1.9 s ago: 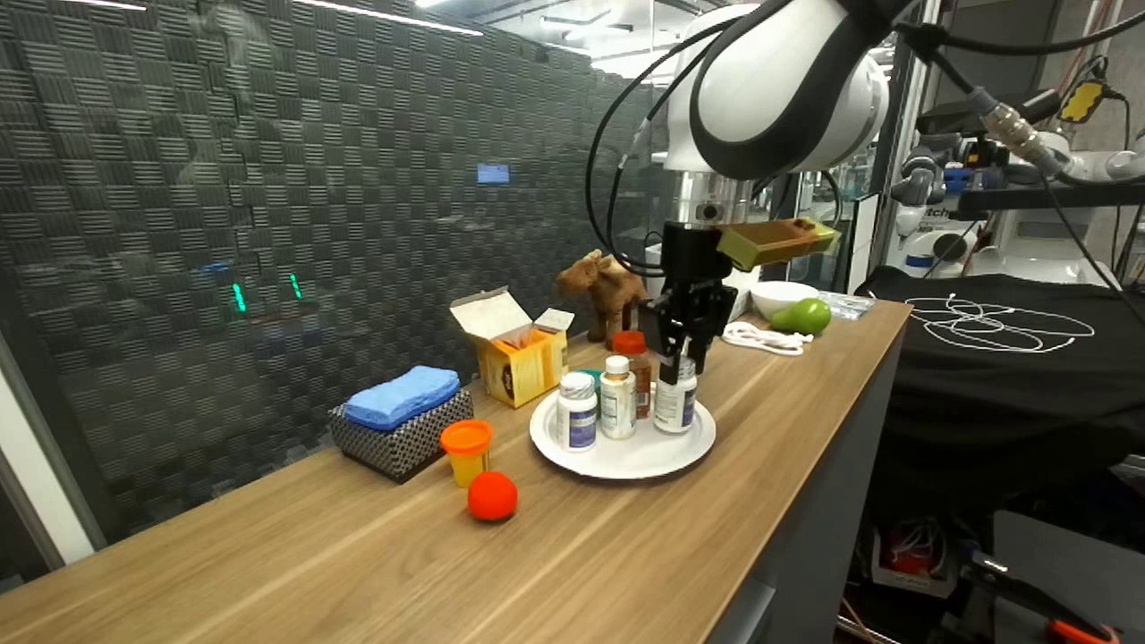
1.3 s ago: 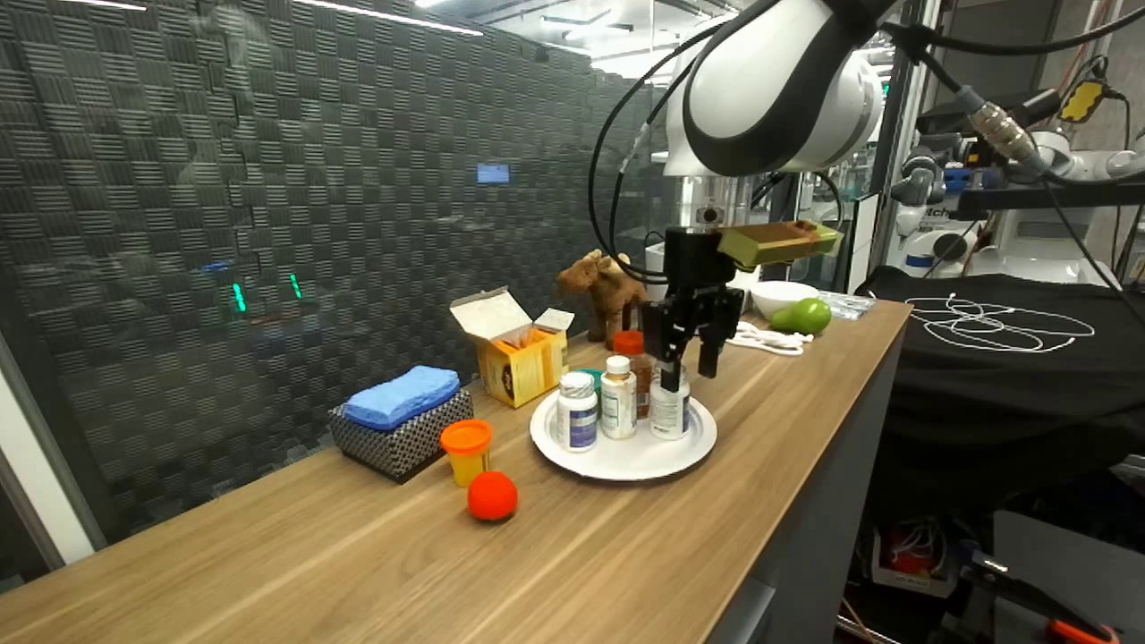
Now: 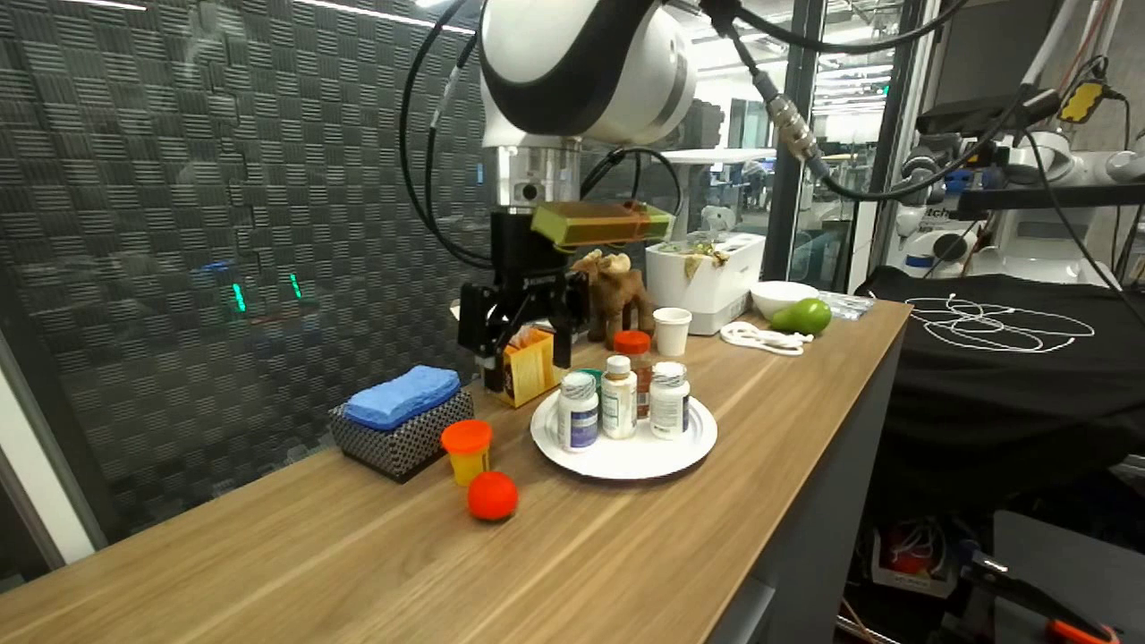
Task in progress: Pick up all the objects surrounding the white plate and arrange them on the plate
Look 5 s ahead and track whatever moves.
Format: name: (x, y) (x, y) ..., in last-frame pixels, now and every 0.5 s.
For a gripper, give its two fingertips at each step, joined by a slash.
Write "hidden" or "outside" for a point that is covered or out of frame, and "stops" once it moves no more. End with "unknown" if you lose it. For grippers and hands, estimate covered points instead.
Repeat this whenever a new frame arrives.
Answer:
yellow tub with orange lid: (467, 453) (467, 453) (467, 453) (466, 452) (465, 451) (455, 420) (498, 363) (549, 366) (598, 391) (647, 417) (657, 433)
gripper: (561, 366)/(500, 388) (514, 395)/(451, 423) (513, 413)/(452, 445) (509, 423)/(451, 456) (492, 436)/(461, 456) (482, 414)/(450, 432) (509, 338)/(477, 350) (622, 330)/(595, 342) (675, 364)/(650, 376) (683, 401)/(659, 413) (681, 422)/(658, 435)

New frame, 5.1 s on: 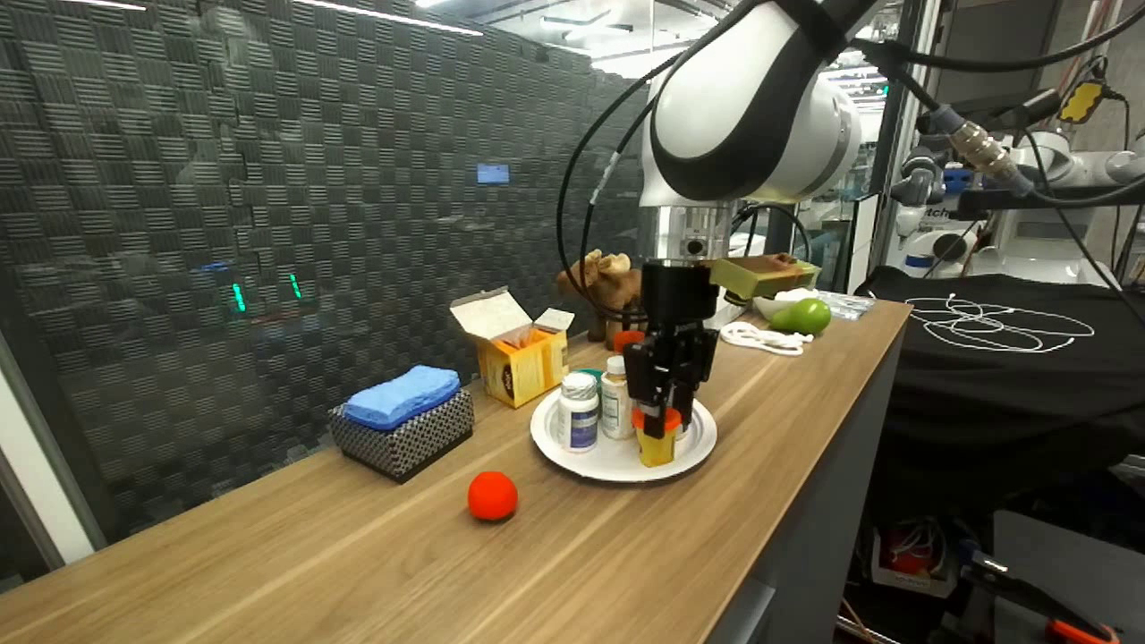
red plush tomato: (492, 495) (492, 495) (492, 495) (492, 495) (492, 495) (492, 495) (494, 497) (484, 484) (517, 428) (568, 414) (623, 437)
gripper: (681, 424)/(657, 437) (681, 404)/(644, 424) (643, 357)/(595, 379) (573, 408)/(520, 442) (541, 460)/(491, 502) (528, 473)/(479, 515) (521, 491)/(478, 531) (505, 494)/(480, 515) (513, 433)/(488, 449) (613, 426)/(593, 442) (640, 438)/(627, 460)

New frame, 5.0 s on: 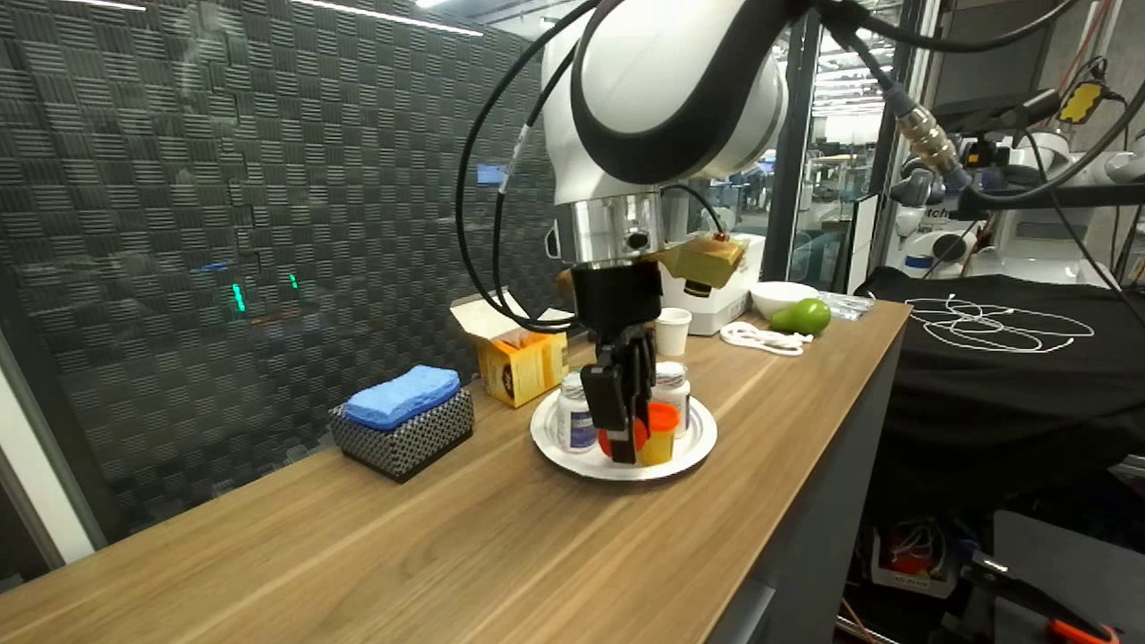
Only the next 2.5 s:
gripper: (640, 438)/(627, 460) (627, 426)/(617, 451) (625, 422)/(617, 450) (622, 402)/(610, 450) (623, 385)/(603, 434) (644, 264)/(602, 279)

